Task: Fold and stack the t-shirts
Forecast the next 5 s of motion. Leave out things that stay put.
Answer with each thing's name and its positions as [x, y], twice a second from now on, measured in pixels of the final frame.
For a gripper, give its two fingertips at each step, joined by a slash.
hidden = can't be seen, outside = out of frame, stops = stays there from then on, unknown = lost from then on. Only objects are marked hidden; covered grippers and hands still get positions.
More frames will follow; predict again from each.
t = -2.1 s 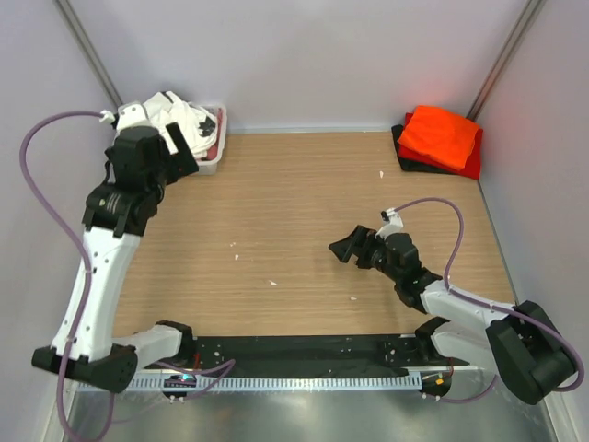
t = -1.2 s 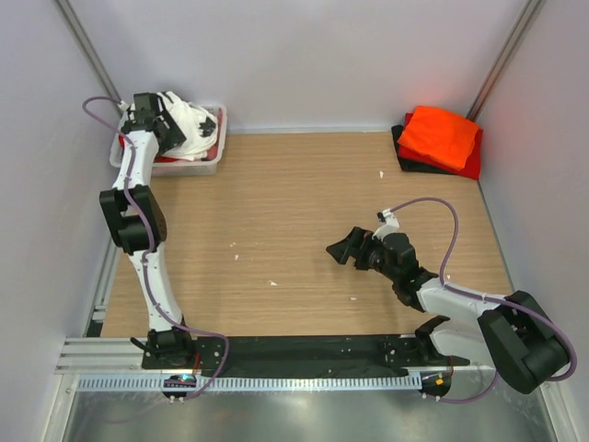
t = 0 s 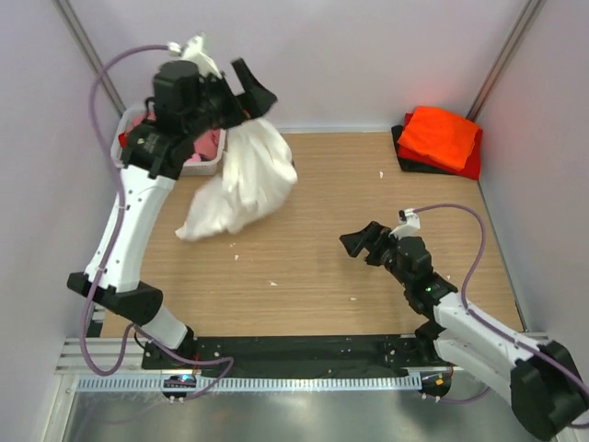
white t-shirt: [245, 182] [271, 239] [271, 239] [271, 239] [271, 239] [271, 239] [271, 239] [271, 239] [271, 239] [287, 241] [311, 246]
robot's left gripper: [246, 109]/[278, 98] [216, 224]/[251, 219] [160, 248]/[194, 233] [158, 250]/[192, 234] [159, 249]/[192, 233] [159, 249]/[193, 233] [159, 249]/[193, 233] [159, 249]/[193, 233] [159, 249]/[193, 234] [166, 250]/[198, 235] [226, 250]/[255, 245]
robot's right gripper: [343, 236]/[364, 241] [335, 245]/[357, 248] [238, 247]/[264, 237] [240, 252]/[261, 237] [258, 238]/[262, 236] [258, 237]/[270, 230] [256, 233]/[268, 228] [265, 229]/[273, 226] [268, 227]/[268, 227] [421, 178]/[421, 178] [415, 230]/[415, 230]

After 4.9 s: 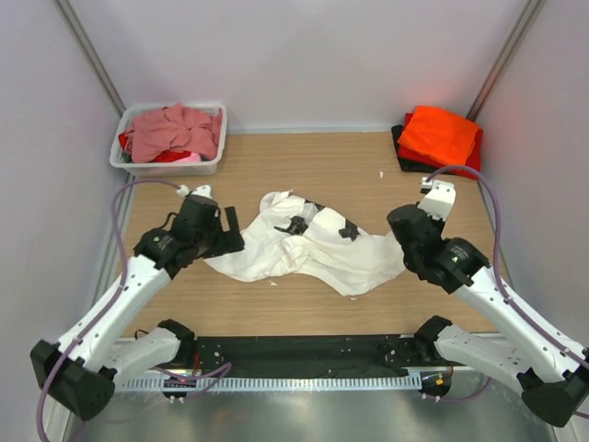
white t-shirt: [310, 246] [312, 247] [312, 247] [312, 247] [312, 245] [309, 231] [317, 255] [343, 275] [319, 251] [315, 245] [315, 245]
robot's left gripper: [212, 247]/[243, 241] [234, 267]/[263, 263] [271, 265]/[299, 271] [294, 253]/[295, 253] [280, 214]/[280, 214] [173, 168]/[173, 168] [158, 190]/[158, 190] [126, 190]/[126, 191] [229, 132]/[230, 132] [200, 176]/[231, 172] [205, 225]/[233, 215]
robot's right gripper: [418, 225]/[418, 225] [411, 236]/[411, 236] [403, 237]/[404, 237] [403, 237]/[403, 237] [408, 223]/[408, 223] [500, 167]/[500, 167] [503, 181]/[503, 181] outside [373, 86]/[374, 85] [343, 162]/[371, 160] [356, 174]/[387, 177]

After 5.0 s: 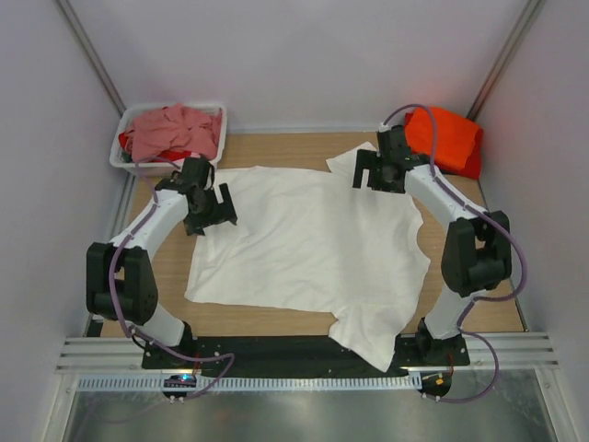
white t-shirt: [315, 245] [315, 245] [315, 236] [315, 232] stops
robot's left gripper: [207, 232]/[235, 222] [209, 245]/[234, 231] [197, 242]/[219, 226] [205, 227]/[231, 215] [198, 278]/[220, 263] [192, 289]/[210, 275] [187, 290]/[207, 274] [197, 279]/[197, 278] [198, 276]/[198, 276] [200, 276]/[200, 276] [207, 274]/[208, 274]
robot's right gripper: [356, 185]/[385, 189] [349, 190]/[376, 192] [337, 169]/[363, 171] [355, 184]/[383, 185] [354, 235]/[385, 242] [358, 259]/[388, 270] [357, 261]/[387, 271] [360, 272]/[389, 283] [354, 320]/[383, 324] [371, 331]/[383, 333] [378, 309]/[378, 309]

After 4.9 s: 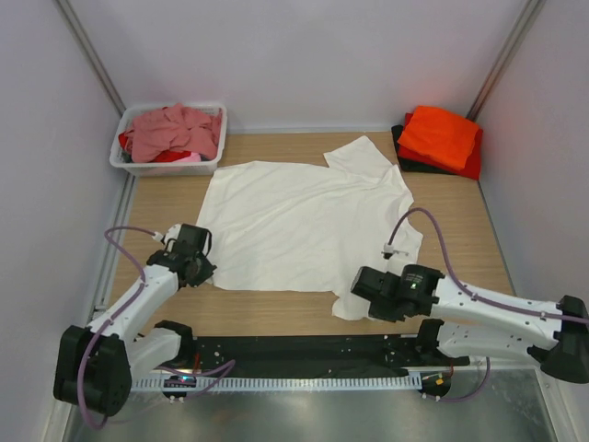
white t-shirt: [315, 229] [313, 224] [313, 221] [314, 220] [315, 217] [316, 212] stops
robot's left gripper: [207, 275]/[207, 275] [211, 270]/[211, 270] [209, 268]/[209, 268] [211, 264]/[212, 263] [211, 260]/[212, 260] [217, 230]/[217, 230] [211, 226]/[211, 226] [207, 233]/[208, 233] [184, 245]/[206, 230] [195, 265]/[215, 247] [198, 263]/[214, 247]
robot's right gripper: [376, 314]/[377, 314] [394, 285]/[394, 285] [402, 266]/[402, 267] [388, 254]/[389, 255] [408, 233]/[409, 233] [402, 213]/[402, 213] [396, 198]/[397, 198] [388, 190]/[399, 189] [409, 196]/[439, 210] [406, 246]/[428, 266] [410, 256]/[420, 266]

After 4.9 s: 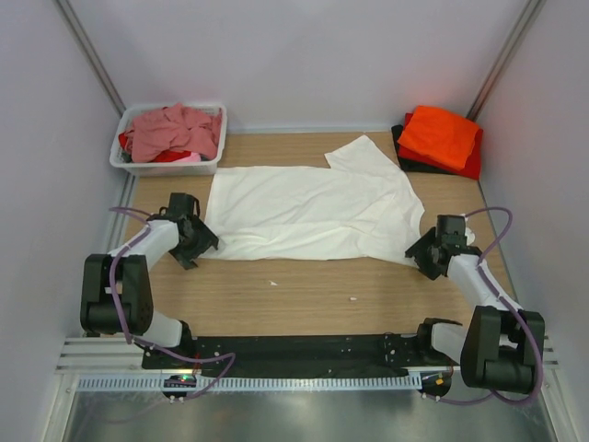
white t-shirt: [316, 210] [316, 211] [314, 216] [312, 226] stops
robot's left gripper: [197, 264]/[214, 248] [207, 251]/[207, 251] [196, 247]/[196, 247] [186, 273]/[202, 257] [178, 254]/[198, 242] stops
robot's right gripper: [408, 255]/[420, 268] [420, 254]/[420, 254] [436, 251]/[436, 251] [432, 244]/[452, 269] [389, 232]/[405, 245] [370, 240]/[380, 247] [365, 241]/[373, 246] [342, 217]/[350, 222] [328, 149]/[345, 155] [348, 140]/[371, 144] [349, 154]/[366, 157]

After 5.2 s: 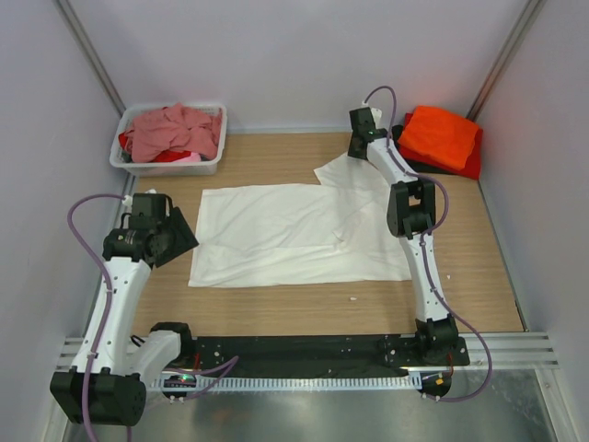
white t-shirt: [311, 230] [311, 230] [316, 230] [326, 228] [332, 228] [332, 228] [332, 228] [331, 227] [325, 222] [325, 224] [325, 230]
robot's left gripper: [175, 255]/[195, 243] [180, 239]/[197, 230] [207, 188]/[219, 182] [230, 170]/[242, 165] [238, 167]/[250, 163] [247, 164]/[254, 162] [253, 163]/[253, 163] [246, 154]/[246, 154] [231, 148]/[231, 148] [225, 160]/[226, 160] [221, 171]/[221, 171]
robot's right gripper: [354, 155]/[360, 156] [362, 160]/[362, 160] [398, 173]/[398, 173] [415, 182]/[415, 182] [424, 186]/[424, 186] [422, 185]/[422, 186] [421, 185]/[421, 185] [409, 171]/[410, 171] [401, 161]/[402, 161] [405, 168]/[405, 168] [413, 193]/[413, 193]

